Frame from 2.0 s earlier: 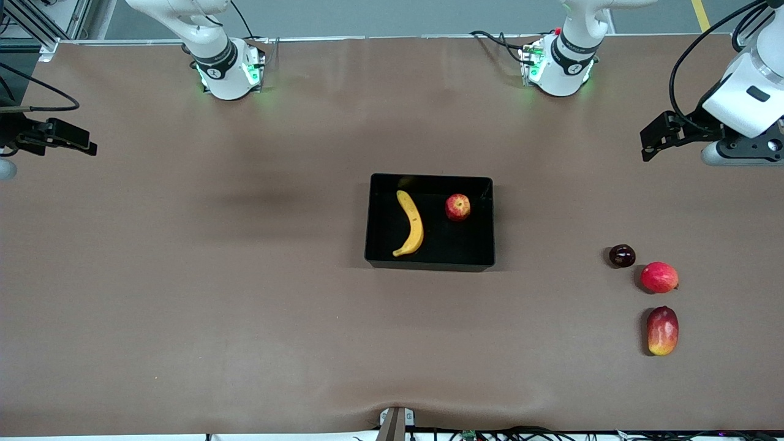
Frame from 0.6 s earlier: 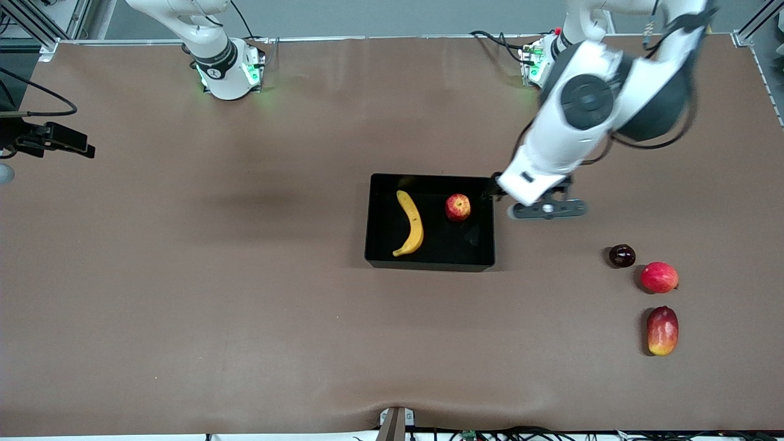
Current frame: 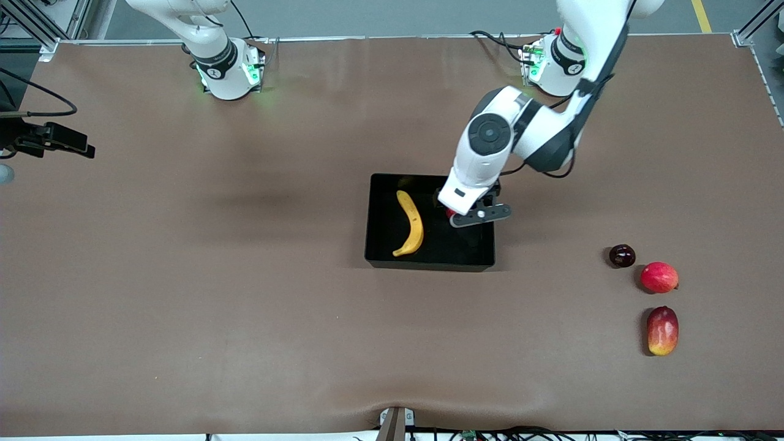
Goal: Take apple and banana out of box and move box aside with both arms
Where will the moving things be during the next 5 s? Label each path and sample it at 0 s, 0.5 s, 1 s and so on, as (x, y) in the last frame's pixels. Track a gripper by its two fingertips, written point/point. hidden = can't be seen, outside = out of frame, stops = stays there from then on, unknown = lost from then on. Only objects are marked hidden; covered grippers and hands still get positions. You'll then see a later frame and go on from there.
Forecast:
red apple: (458, 207) hidden hidden hidden (523, 235) (562, 265) (582, 288) (589, 295) stops
robot's left gripper: (445, 206)/(479, 200) (439, 207)/(470, 200) (443, 207)/(470, 200) (445, 213)/(467, 207) (505, 231)/(532, 226) (552, 260)/(579, 258) (572, 286)/(596, 285) (576, 292)/(600, 291) (572, 295)/(608, 294) (524, 269)/(563, 266) (423, 222)/(460, 221)

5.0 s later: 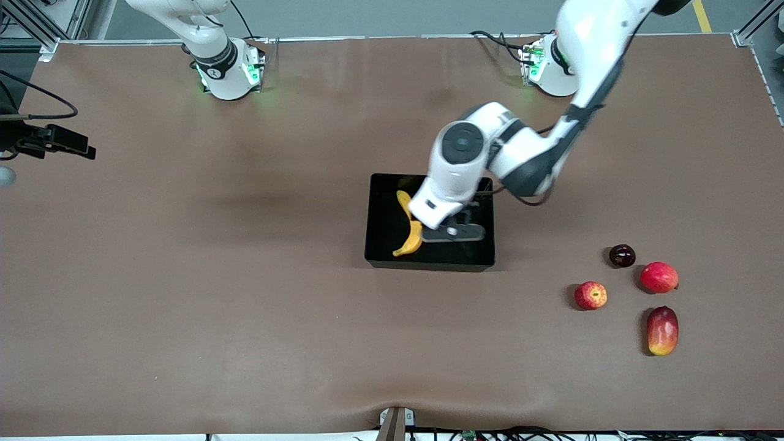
yellow banana: (410, 224) (410, 224) (410, 224) (408, 225) (401, 225) (415, 233) (460, 253) (537, 283) (580, 297) (598, 308) (609, 316)
black rectangular box: (430, 222) (430, 222) (430, 222) (430, 222) (430, 222) (430, 222) (430, 222) (430, 222) (429, 224) (427, 230) (405, 233)
robot's left gripper: (422, 222)/(458, 220) (408, 224)/(442, 224) (391, 221)/(424, 224) (392, 222)/(419, 225) (400, 225)/(411, 226) (399, 232)/(412, 233) (460, 250)/(474, 250) (536, 281)/(551, 283) (596, 303)/(610, 308) (614, 317)/(628, 323) (616, 319)/(629, 325)
robot's right gripper: (47, 154)/(94, 155) (76, 172)/(120, 171) (85, 182)/(126, 183) (113, 191)/(149, 192) (127, 195)/(160, 197) (151, 196)/(185, 197) (226, 200)/(261, 204) (307, 221)/(341, 227) (357, 221)/(385, 226) (368, 227)/(372, 228) (345, 232)/(347, 232)

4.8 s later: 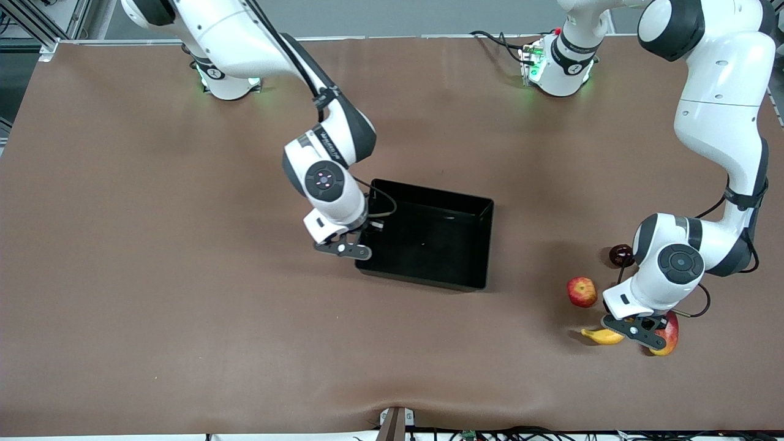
black rectangular box: (425, 234) (375, 232) (318, 226) (256, 218) (204, 219) (181, 224) (177, 225) stops
robot's left gripper: (617, 319)/(631, 325) (611, 320)/(624, 326) (613, 327)/(627, 333) (610, 332)/(631, 340) (607, 326)/(646, 337) (622, 314)/(664, 321) (613, 300)/(655, 300) (616, 279)/(662, 276) (632, 242)/(684, 238) (630, 219)/(682, 215) (632, 206)/(685, 201)
robot's right gripper: (363, 232)/(365, 232) (311, 233)/(313, 234) (248, 231)/(251, 232) (197, 224)/(199, 224) (142, 229)/(144, 229) (115, 227)/(117, 228) (115, 230)/(116, 230) (114, 230)/(116, 230) (109, 225)/(119, 224) (72, 227)/(102, 223) (32, 225)/(66, 218)

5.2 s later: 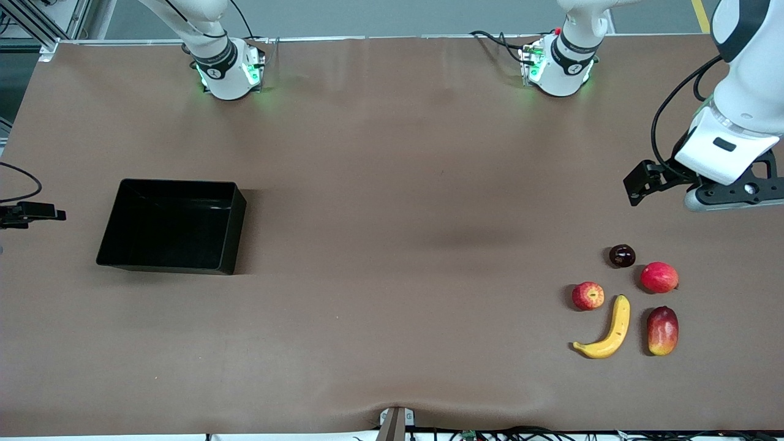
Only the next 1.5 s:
robot's left gripper: (633, 202)/(686, 197) (642, 184)/(698, 180) (656, 159)/(713, 154) (648, 154)/(703, 152)
robot's right gripper: (27, 224)/(63, 216) (28, 217)/(68, 206) (28, 169)/(73, 166) (47, 138)/(96, 140)

